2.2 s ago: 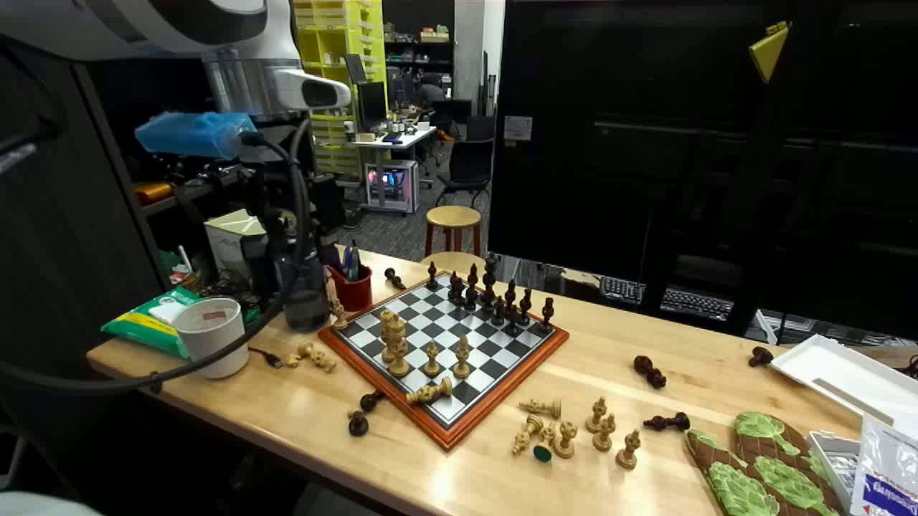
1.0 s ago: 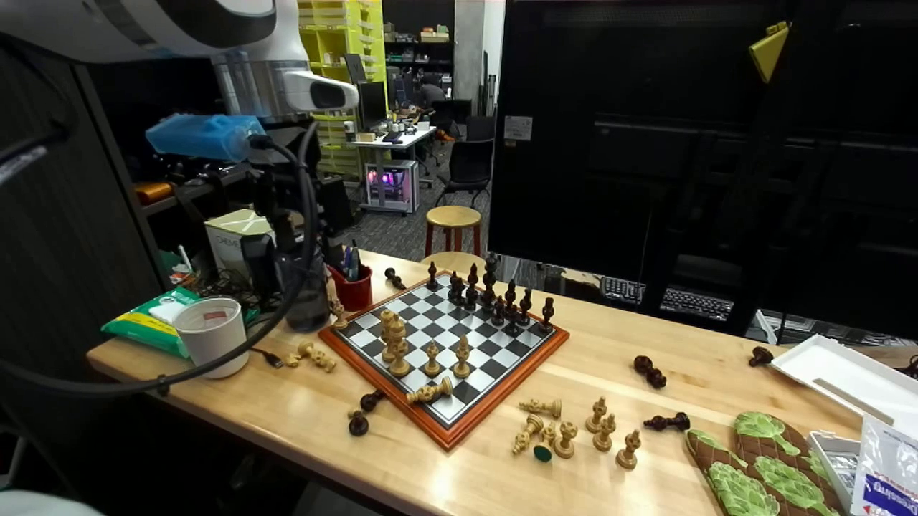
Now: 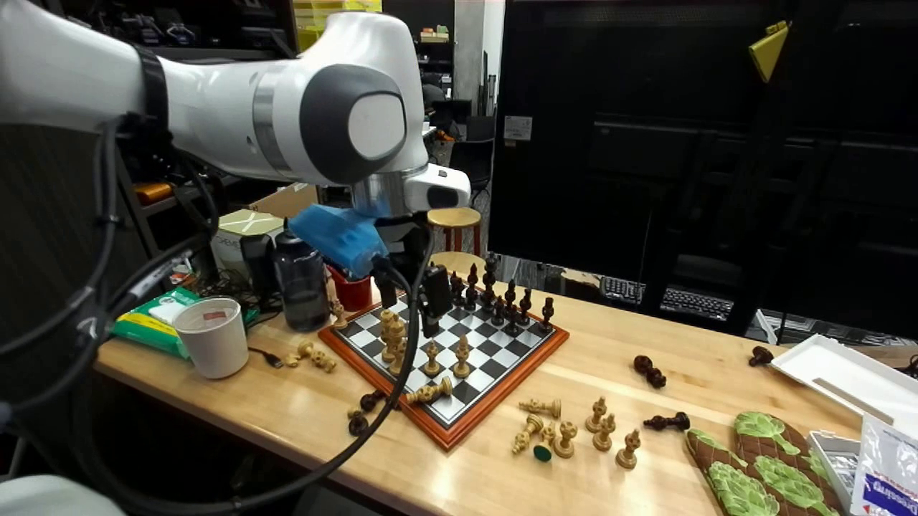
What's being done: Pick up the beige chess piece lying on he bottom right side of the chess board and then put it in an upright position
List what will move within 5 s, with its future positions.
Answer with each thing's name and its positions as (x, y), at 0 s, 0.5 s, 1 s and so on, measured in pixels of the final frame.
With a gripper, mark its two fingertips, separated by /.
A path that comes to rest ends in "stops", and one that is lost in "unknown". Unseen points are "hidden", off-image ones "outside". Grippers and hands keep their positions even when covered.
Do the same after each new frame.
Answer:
gripper: (429, 334)/(391, 307) (438, 355)/(402, 324) (438, 361)/(403, 330) (430, 384)/(401, 348) (428, 399)/(404, 360) (433, 407)/(412, 368) (439, 415)/(421, 375) (437, 424)/(422, 386) (435, 410)/(429, 395) stops

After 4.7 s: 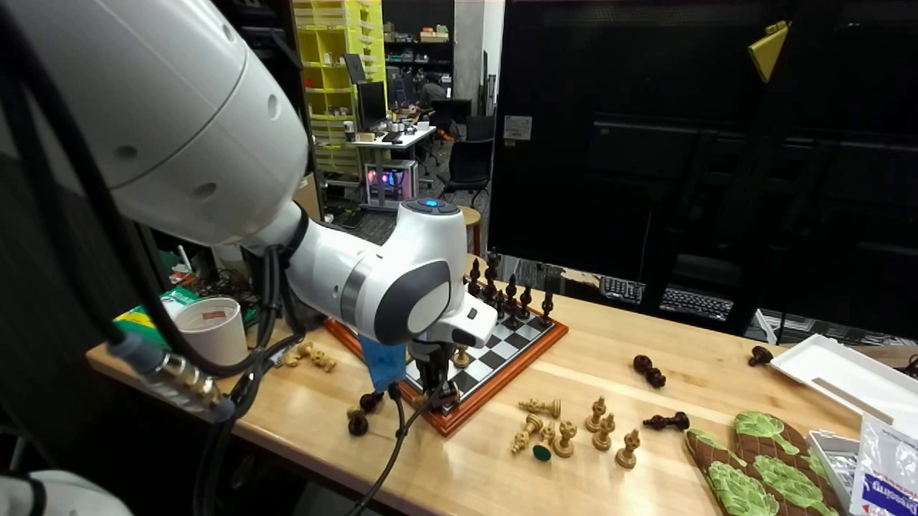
beige chess piece: (432, 396) (425, 398) (408, 393) (390, 373) (372, 370) (377, 369) (385, 369) (393, 368) (394, 365) stops
gripper: (435, 409)/(430, 396) (427, 410)/(422, 397) (409, 406)/(403, 394) (392, 382)/(385, 369) (371, 383)/(366, 368) (364, 382)/(360, 366) (376, 382)/(373, 366) (387, 379)/(384, 363) (390, 376)/(387, 361) (387, 371)/(382, 355) (386, 371)/(381, 356)

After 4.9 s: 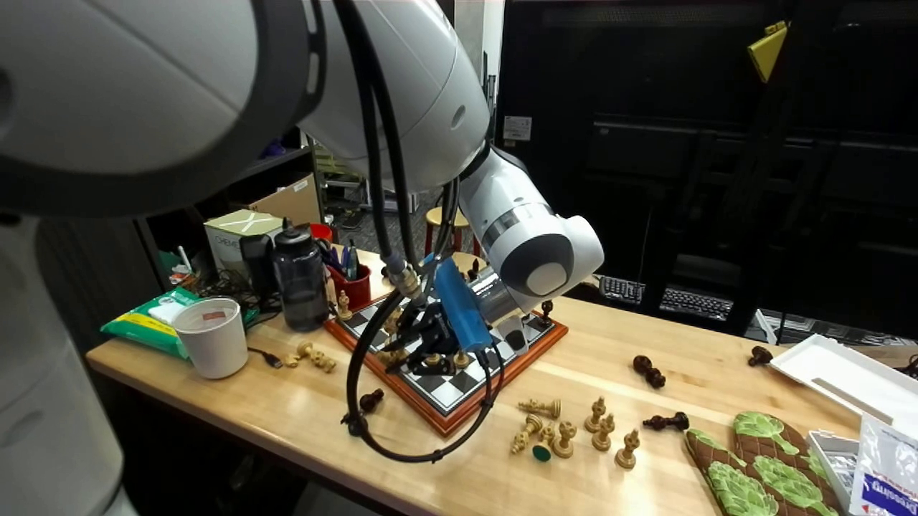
beige chess piece: (394, 360) (410, 363) (426, 366) (434, 370) (437, 376) (441, 381) stops
gripper: (386, 371)/(381, 355) (396, 373)/(391, 357) (417, 375)/(413, 359) (424, 377)/(423, 362) (425, 382)/(425, 367) (426, 385)/(426, 369) (431, 396)/(429, 356) (438, 396)/(435, 347) (452, 390)/(440, 342) (460, 379)/(429, 338) (449, 367)/(406, 337)

